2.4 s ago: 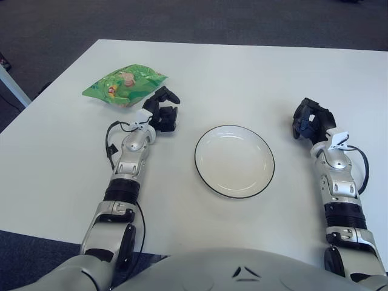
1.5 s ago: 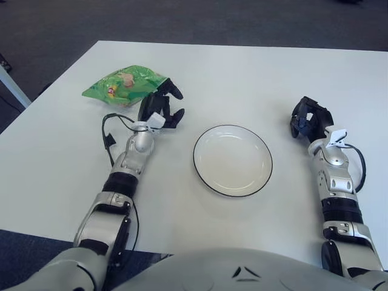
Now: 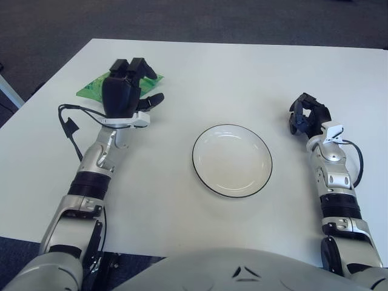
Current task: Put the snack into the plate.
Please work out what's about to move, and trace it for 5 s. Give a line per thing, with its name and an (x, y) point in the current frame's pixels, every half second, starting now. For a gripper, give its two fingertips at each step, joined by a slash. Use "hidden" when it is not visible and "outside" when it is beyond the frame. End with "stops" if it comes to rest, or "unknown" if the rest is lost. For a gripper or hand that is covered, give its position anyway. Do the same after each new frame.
green snack bag: (119, 85) (120, 85) (120, 85) (119, 84) (120, 83) (119, 82) (118, 83) (118, 83) (116, 84) (121, 85) (139, 80)
left gripper: (163, 96)/(155, 77) (154, 83)/(135, 54) (145, 74)/(121, 40) (137, 77)/(119, 46) (132, 87)/(124, 58) (131, 92)/(125, 62) (132, 97)/(124, 65) (131, 99)/(123, 66) (130, 97)/(124, 66) (133, 97)/(131, 66) (146, 92)/(151, 64)
right gripper: (292, 116)/(291, 111) (290, 117)/(290, 111) (288, 117)/(288, 111) (286, 116)/(285, 110) (286, 115)/(284, 110) (285, 114)/(283, 109) (285, 114)/(283, 109) (283, 112)/(281, 108) (279, 111)/(279, 108) (276, 111)/(278, 109) (274, 110)/(276, 109)

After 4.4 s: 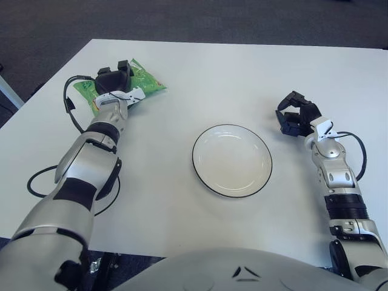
green snack bag: (118, 85) (135, 84) (156, 65) (167, 66) (179, 80) (193, 98) (210, 114) (223, 121) (227, 129) stops
left gripper: (130, 96)/(127, 66) (142, 97)/(147, 67) (161, 71)/(164, 50) (172, 73)/(178, 52) (179, 90)/(189, 69) (190, 108)/(203, 90) (202, 125)/(219, 110) (222, 139)/(241, 128) (235, 148)/(254, 135) (242, 162)/(260, 147) (245, 172)/(262, 157)

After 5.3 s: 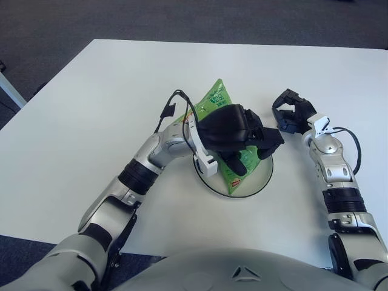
left gripper: (244, 173)/(261, 158) (242, 167)/(259, 150) (247, 167)/(270, 137) (232, 148)/(259, 103) (217, 128)/(247, 69) (196, 107)/(217, 40) (170, 91)/(168, 30) (160, 85)/(147, 54) (163, 95)/(153, 76) (166, 99)/(162, 84) (169, 95)/(172, 90)
right gripper: (273, 109)/(274, 107) (273, 109)/(274, 107) (275, 106)/(275, 103) (273, 108)/(273, 105) (271, 110)/(272, 107) (269, 111)/(271, 108) (266, 111)/(268, 108) (265, 112)/(267, 109) (270, 112)/(272, 110) (284, 112)/(286, 110) (302, 112)/(305, 111)

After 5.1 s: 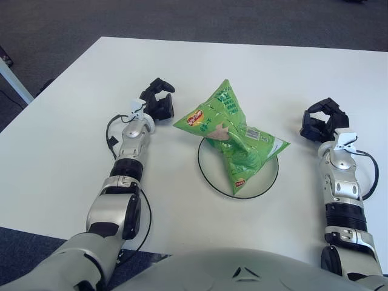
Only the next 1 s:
right gripper: (306, 112)/(309, 111) (313, 111)/(315, 110) (311, 121)/(314, 117)

